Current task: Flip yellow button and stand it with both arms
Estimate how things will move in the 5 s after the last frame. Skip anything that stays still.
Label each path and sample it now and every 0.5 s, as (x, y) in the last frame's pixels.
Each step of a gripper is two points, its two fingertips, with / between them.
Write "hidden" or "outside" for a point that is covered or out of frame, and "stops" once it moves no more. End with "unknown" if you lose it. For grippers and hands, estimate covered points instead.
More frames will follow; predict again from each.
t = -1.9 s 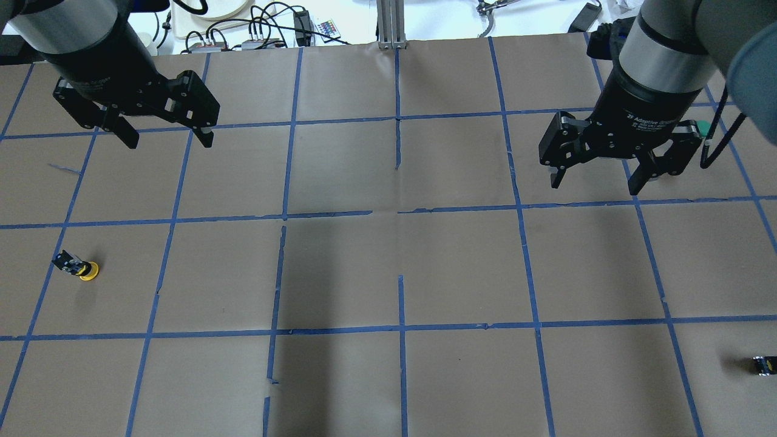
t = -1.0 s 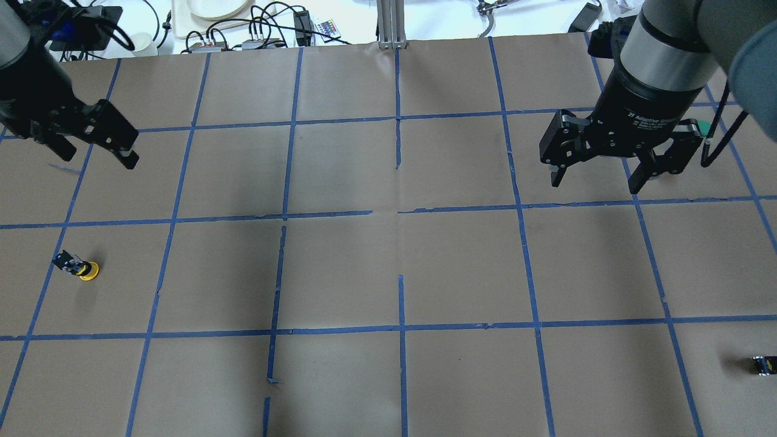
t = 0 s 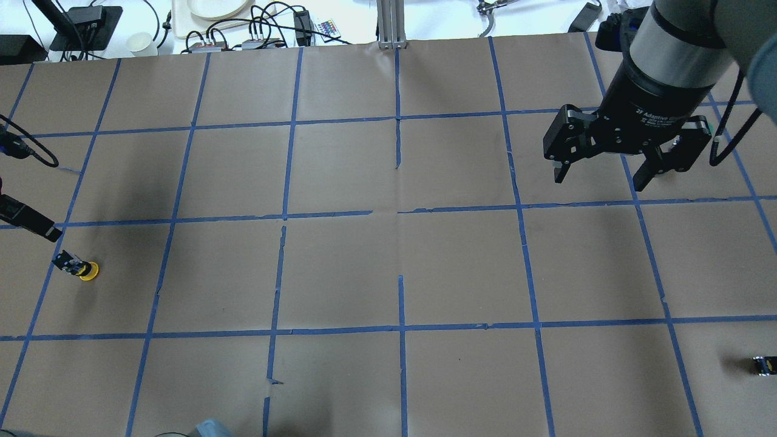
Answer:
yellow push button: (76, 266) (76, 266) (76, 266) (76, 266) (76, 265) (79, 258) (91, 234) (177, 189) (292, 139) (384, 99) (413, 86)
robot's left gripper: (16, 218)/(54, 233) (24, 236)/(55, 254) (38, 245)/(68, 263) (47, 250)/(75, 268) (54, 254)/(75, 268) (50, 249)/(64, 258) (74, 215)/(89, 226) (162, 171)/(177, 177) (278, 146)/(289, 142) (366, 110)/(371, 89) (400, 96)/(401, 69)
robot's right gripper: (561, 180)/(634, 186) (561, 178)/(634, 185) (560, 177)/(634, 184) (561, 177)/(635, 183) (561, 178)/(634, 184) (561, 178)/(634, 184) (560, 178)/(634, 184) (532, 160)/(600, 185) (495, 122)/(541, 180) (489, 74)/(513, 147) (481, 43)/(494, 119)

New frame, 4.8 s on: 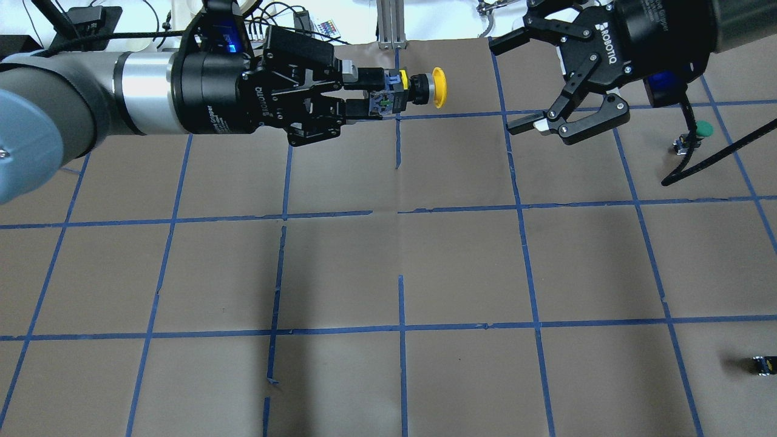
yellow push button: (407, 92) (426, 70) (429, 67) (430, 67) (430, 67) (430, 62) (430, 59) (437, 61) (513, 117) (621, 177) (695, 203)
robot's left gripper: (393, 103)/(395, 77) (408, 90)/(408, 61) (409, 87)/(410, 58) (409, 87)/(410, 59) (409, 87)/(410, 59) (410, 87)/(410, 59) (408, 94)/(408, 47) (391, 106)/(392, 34) (353, 130)/(372, 77) (308, 108)/(342, 64) (231, 121)/(284, 101)
robot's right gripper: (484, 50)/(499, 125) (475, 37)/(486, 116) (458, 31)/(468, 114) (438, 38)/(450, 118) (439, 39)/(449, 110) (435, 47)/(439, 88) (435, 46)/(439, 83) (453, 41)/(457, 78) (514, 90)/(527, 122) (608, 155)/(634, 169) (695, 192)/(718, 187)

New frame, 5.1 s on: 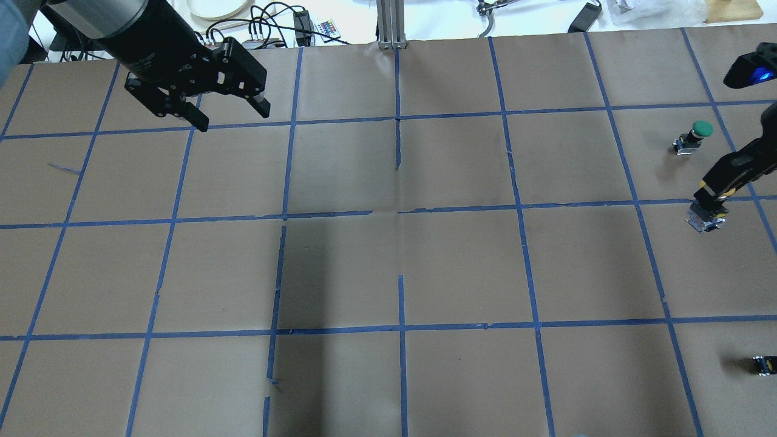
yellow push button: (711, 208) (725, 215) (736, 220) (734, 223) (733, 235) (731, 243) stops
robot's left gripper: (211, 125)/(267, 112) (178, 148)/(240, 147) (168, 157)/(231, 159) (175, 151)/(237, 152) (171, 143)/(235, 145) (167, 140)/(231, 142) (171, 135)/(233, 141) (163, 134)/(225, 137) (155, 135)/(218, 136) (153, 138)/(217, 140) (149, 141)/(214, 143)
robot's right gripper: (705, 196)/(725, 188) (737, 214)/(747, 197) (745, 221)/(747, 202) (746, 227)/(743, 207) (747, 242)/(744, 222) (745, 246)/(741, 227) (748, 253)/(742, 223) (766, 249)/(763, 206) (753, 219)/outside (676, 196)/(736, 187) (583, 204)/(654, 211)

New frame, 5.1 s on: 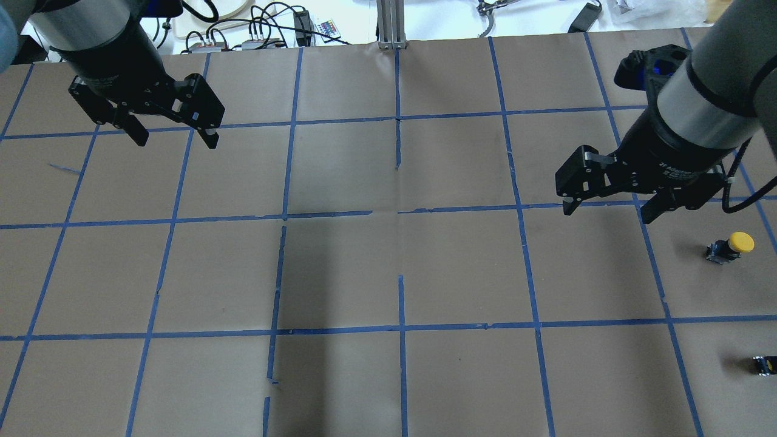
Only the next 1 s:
robot's right gripper: (572, 209)/(644, 216) (559, 189)/(631, 194) (556, 178)/(626, 182)

